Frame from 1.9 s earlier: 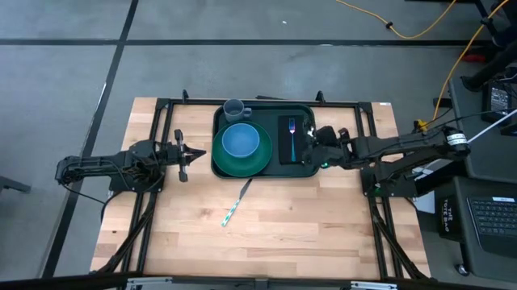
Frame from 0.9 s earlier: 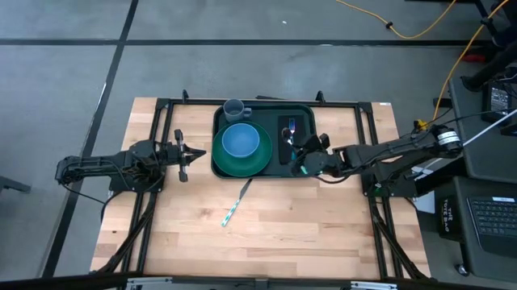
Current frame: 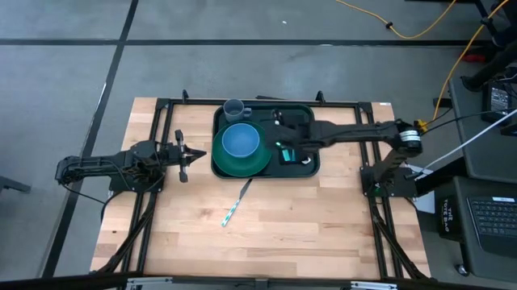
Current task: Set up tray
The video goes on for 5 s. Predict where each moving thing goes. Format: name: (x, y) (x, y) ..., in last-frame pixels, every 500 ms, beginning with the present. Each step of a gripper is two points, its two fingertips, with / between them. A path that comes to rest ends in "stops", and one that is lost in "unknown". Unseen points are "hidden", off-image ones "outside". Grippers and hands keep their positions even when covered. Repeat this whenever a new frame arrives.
robot's left gripper: (206, 153)/(206, 153) (207, 155)/(207, 155) (207, 160)/(207, 160) (207, 160)/(207, 160) (207, 160)/(207, 160) (207, 160)/(207, 160) (207, 160)/(207, 160) (207, 160)/(207, 160) (207, 160)/(207, 160) (207, 160)/(207, 160) (209, 171)/(209, 171)
robot's right gripper: (279, 130)/(281, 129) (281, 129)/(282, 129) (282, 132)/(284, 132) (285, 134)/(286, 134) (284, 133)/(286, 133) (284, 133)/(286, 133) (283, 133)/(287, 133) (284, 127)/(288, 126) (287, 132)/(287, 132) (288, 163)/(289, 162) (269, 176)/(269, 176)

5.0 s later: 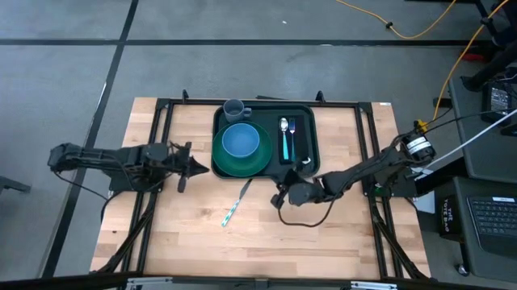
knife with dotted teal handle: (237, 202) (237, 202) (237, 202) (237, 202) (237, 202) (237, 202) (237, 202) (238, 202) (242, 202) (242, 192) (243, 187)
robot's left gripper: (209, 171)/(209, 171) (214, 182)/(214, 182) (219, 199)/(219, 200) (224, 203)/(224, 203) (224, 203)/(225, 206) (226, 208)/(230, 215) (227, 213)/(231, 220) (225, 214)/(229, 220) (227, 217)/(228, 219) (222, 204)/(223, 205) (221, 196)/(222, 198)
robot's right gripper: (269, 176)/(269, 176) (262, 162)/(263, 162) (265, 170)/(265, 170) (263, 181)/(263, 180) (264, 198)/(264, 197) (265, 200)/(265, 199) (265, 200)/(265, 200) (265, 200)/(265, 199) (266, 200)/(266, 199) (267, 202)/(267, 201) (269, 210)/(269, 210)

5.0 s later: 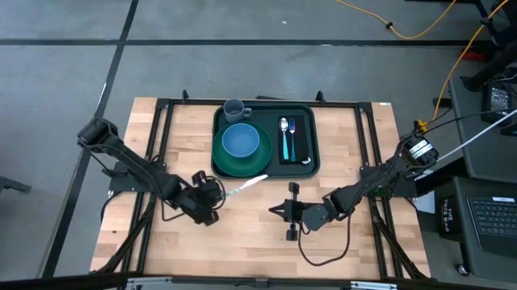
knife with dotted teal handle: (243, 187) (249, 180) (244, 175) (240, 169) (241, 169) (242, 168) (243, 168) (250, 168) stops
robot's left gripper: (221, 196)/(222, 198) (233, 186)/(233, 187) (238, 172)/(238, 174) (236, 172)/(236, 174) (235, 168)/(235, 170) (235, 168)/(235, 170) (240, 168)/(240, 170) (248, 168)/(248, 170) (251, 169)/(251, 171) (250, 169)/(250, 171) (248, 171)/(248, 173)
robot's right gripper: (269, 210)/(269, 210) (269, 207)/(269, 206) (262, 192)/(262, 191) (251, 183)/(251, 181) (251, 172)/(251, 170) (248, 175)/(248, 168) (246, 171)/(247, 161) (246, 172)/(247, 162) stops

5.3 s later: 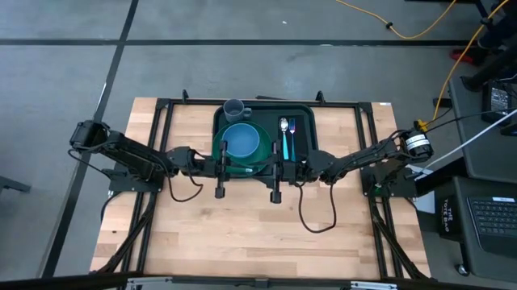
knife with dotted teal handle: (251, 170) (251, 169) (251, 169) (251, 170) (252, 166) (253, 156) (255, 145) (261, 140) (273, 141) (285, 142) (299, 140)
robot's left gripper: (248, 169)/(248, 171) (248, 167)/(248, 170) (248, 166)/(248, 168) (248, 166)/(248, 169) (244, 169)/(243, 179) (230, 167)/(229, 177) (212, 162)/(212, 162) (207, 150)/(207, 150) stops
robot's right gripper: (248, 176)/(248, 165) (248, 176)/(248, 165) (248, 175)/(248, 169) (248, 171)/(248, 169) (248, 171)/(248, 169) (249, 165)/(249, 164) (250, 156)/(251, 155) (253, 128)/(253, 126) (261, 117)/(261, 116) (280, 117)/(281, 116) (295, 125)/(296, 125)

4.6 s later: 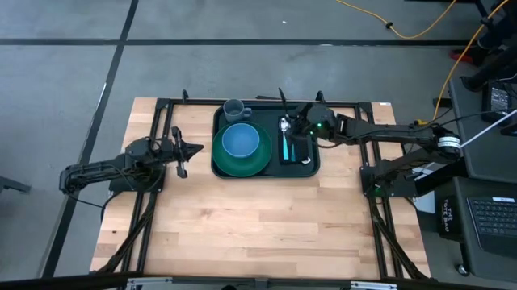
knife with dotted teal handle: (288, 142) (301, 140) (307, 139) (305, 139) (303, 139) stops
robot's right gripper: (284, 118)/(285, 117) (297, 127)/(298, 127) (306, 128)/(307, 128) (299, 128)/(300, 128) (299, 133)/(301, 133) (299, 137)/(300, 137) stops

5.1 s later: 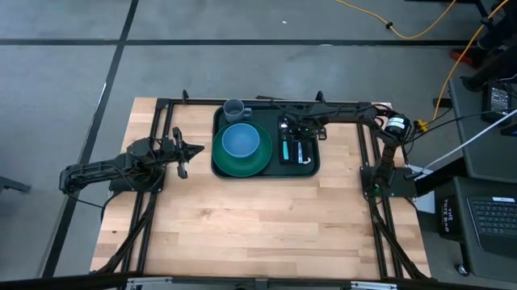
robot's left gripper: (204, 148)/(204, 148) (204, 148)/(204, 148) (204, 148)/(204, 148) (204, 145)/(204, 146) (202, 138)/(202, 138) stops
robot's right gripper: (298, 140)/(301, 140) (300, 131)/(303, 131) (307, 112)/(307, 112) (291, 118)/(291, 118) (298, 128)/(298, 128) (311, 142)/(311, 142) (312, 151)/(312, 151) (312, 152)/(312, 151) (312, 152)/(312, 151) (313, 159)/(313, 159) (326, 185)/(325, 184)

